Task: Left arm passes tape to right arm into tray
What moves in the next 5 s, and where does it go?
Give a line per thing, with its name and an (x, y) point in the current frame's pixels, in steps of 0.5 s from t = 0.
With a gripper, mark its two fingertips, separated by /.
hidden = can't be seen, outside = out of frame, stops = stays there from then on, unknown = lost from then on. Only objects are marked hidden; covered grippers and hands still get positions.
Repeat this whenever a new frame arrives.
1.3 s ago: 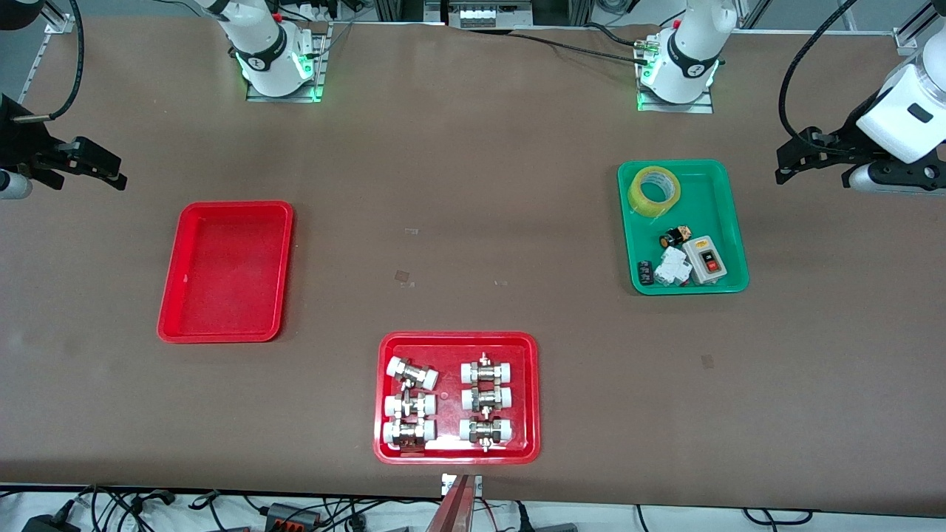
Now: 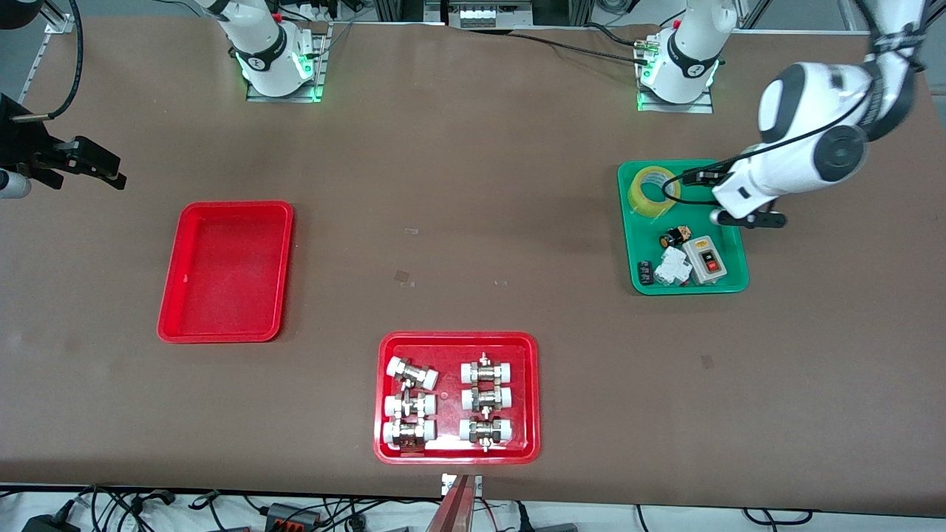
yellow tape roll: (653, 191) (653, 191) (653, 191) (653, 191) (632, 192) (574, 177) (463, 141) (416, 134) (415, 143) (421, 146) (424, 149)
robot's left gripper: (688, 182)/(730, 184) (663, 184)/(699, 183) (660, 185)/(685, 185) (667, 187)/(676, 187) (673, 197)/(682, 197) (594, 180)/(605, 182) (478, 138)/(489, 142) (437, 142)/(447, 144) (436, 145)/(446, 148) stops
robot's right gripper: (62, 184)/(120, 184) (63, 184)/(121, 184) (64, 183)/(122, 184) (67, 184)/(124, 184) (67, 184)/(125, 185) (100, 189)/(154, 187) (234, 208)/(269, 198) (335, 182)/(370, 157) (358, 164)/(396, 137) (365, 172)/(403, 148) (371, 168)/(408, 145)

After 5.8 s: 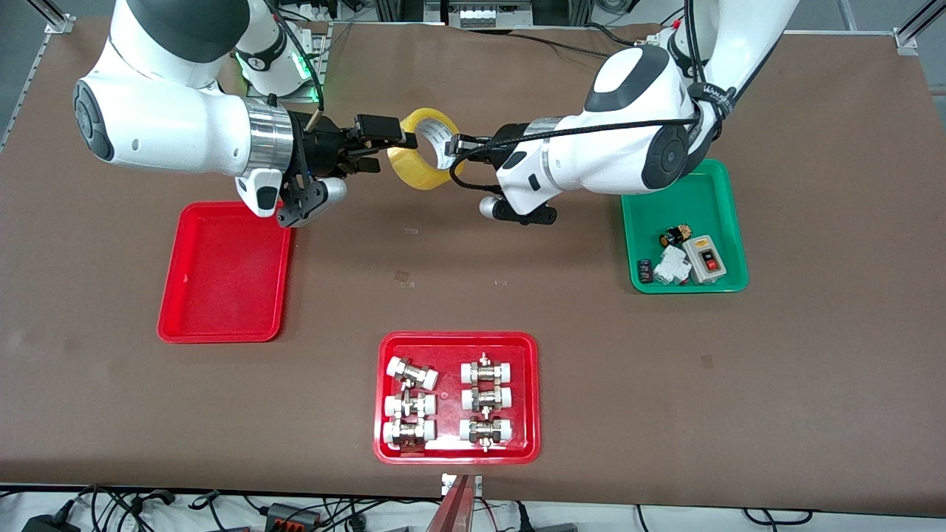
yellow tape roll: (427, 149) (428, 147) (424, 153) (417, 163) (375, 189) (308, 227) (241, 266) (235, 264) stops
robot's left gripper: (444, 150)/(455, 152) (446, 148)/(455, 150) (446, 147)/(456, 149) (448, 150)/(482, 156) (547, 197)/(590, 204) (661, 213)/(708, 231) (751, 202)/(809, 212) (769, 158)/(830, 159) (777, 160)/(837, 158) (780, 159)/(841, 159) (787, 159)/(849, 159)
robot's right gripper: (380, 165)/(415, 142) (390, 162)/(418, 144) (399, 157)/(418, 145) (397, 161)/(417, 149) (327, 228)/(342, 224) (221, 273)/(228, 276) (214, 271)/(218, 272) (216, 270)/(221, 270) (209, 266)/(218, 264) (174, 269)/(192, 262) (108, 271)/(151, 265)

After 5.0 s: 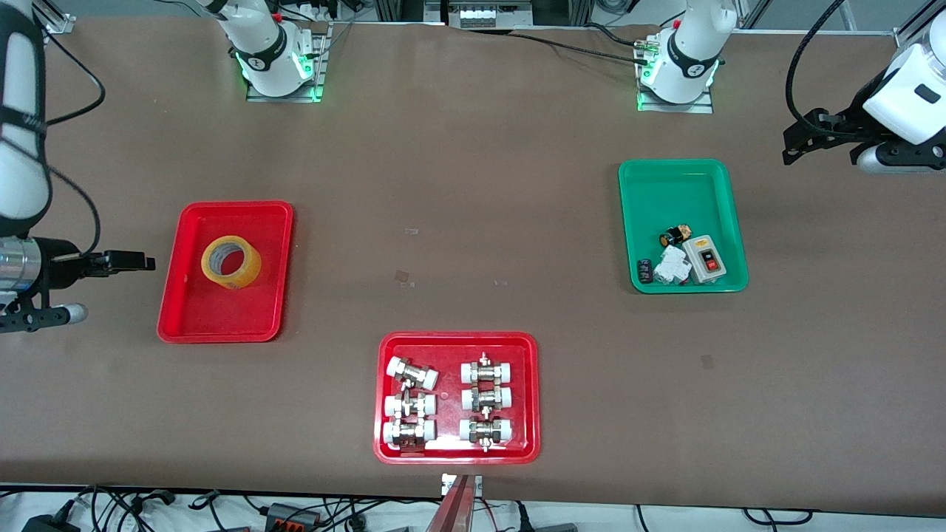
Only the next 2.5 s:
robot's right gripper: (108, 271)/(151, 265) (106, 266)/(159, 265) (45, 270)/(105, 272) (43, 239)/(104, 240) (66, 199)/(124, 200) (66, 194)/(124, 195)

